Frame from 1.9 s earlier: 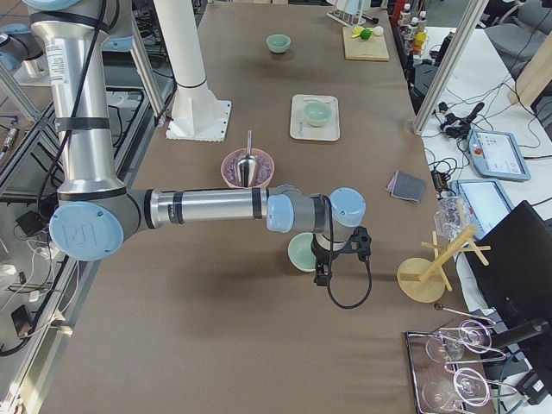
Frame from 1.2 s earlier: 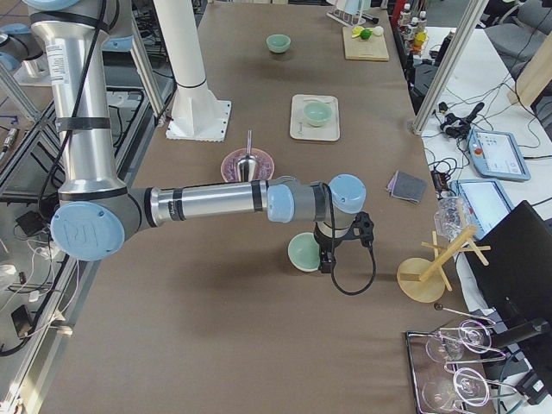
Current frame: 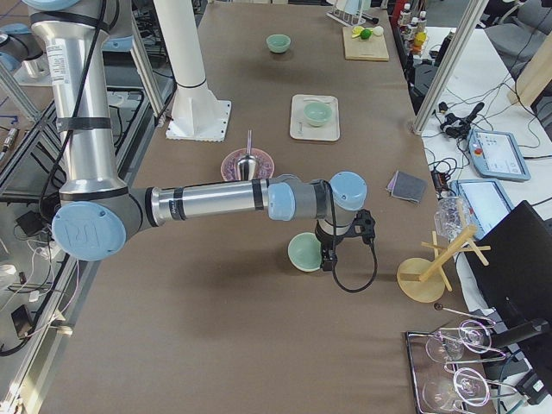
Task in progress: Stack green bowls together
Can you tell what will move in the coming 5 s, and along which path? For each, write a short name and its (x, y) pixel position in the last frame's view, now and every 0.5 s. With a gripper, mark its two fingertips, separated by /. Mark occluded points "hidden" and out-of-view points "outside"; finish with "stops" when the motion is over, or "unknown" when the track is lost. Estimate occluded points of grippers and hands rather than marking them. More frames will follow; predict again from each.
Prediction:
light green bowl: (306, 252) (306, 252) (306, 252) (307, 248) (312, 233) (315, 209) (316, 168) (316, 128) (317, 111) (317, 108) (317, 106)
right gripper: (326, 270)/(327, 264) (325, 275)/(324, 268) (324, 280)/(322, 272) (324, 279)/(321, 270) (327, 261)/(324, 252) (330, 233)/(326, 225) (330, 185)/(327, 178) (330, 137)/(328, 132) (329, 115)/(326, 111) (326, 110)/(323, 106) (323, 105)/(321, 102)

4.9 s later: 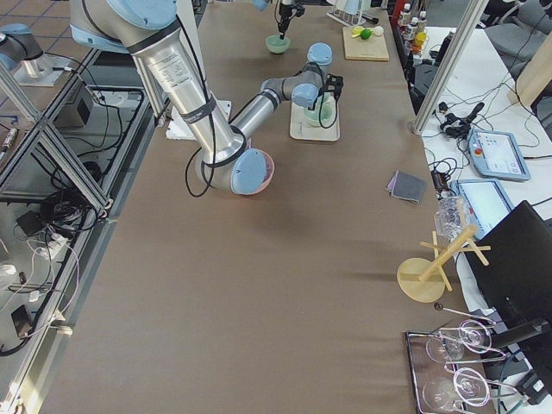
light green bowl: (278, 43) (282, 45) (286, 48) (296, 61) (307, 75) (316, 88) (315, 97) (315, 104) stops
right gripper: (323, 105)/(321, 102) (323, 105)/(320, 102) (324, 107)/(319, 104) (329, 127)/(324, 125) (335, 148)/(330, 146) (340, 170)/(335, 168) (340, 205)/(335, 203) (341, 234)/(335, 232) (341, 235)/(335, 233) (341, 235)/(335, 234) (348, 256)/(342, 254)
left gripper: (281, 40)/(283, 37) (284, 41)/(286, 38) (288, 43)/(289, 41) (296, 57)/(297, 54) (305, 70)/(306, 67) (312, 83)/(314, 80) (312, 91)/(313, 89) (312, 97)/(314, 95) (318, 92)/(320, 89) (323, 86)/(326, 83) (329, 65)/(331, 61)

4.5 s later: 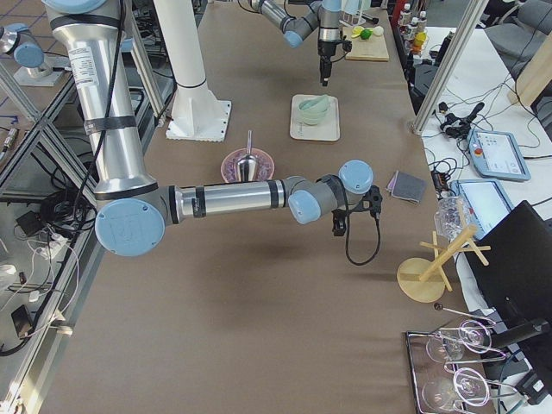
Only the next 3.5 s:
right gripper: (341, 235)/(335, 234) (348, 256)/(342, 254) (343, 289)/(338, 287) (337, 323)/(333, 320) (336, 325)/(332, 322) (337, 314)/(333, 311) (336, 310)/(332, 306) (336, 308)/(331, 304)
left gripper: (323, 86)/(326, 83) (329, 65)/(331, 61) (318, 42)/(320, 39) (306, 20)/(309, 16) outside outside outside outside

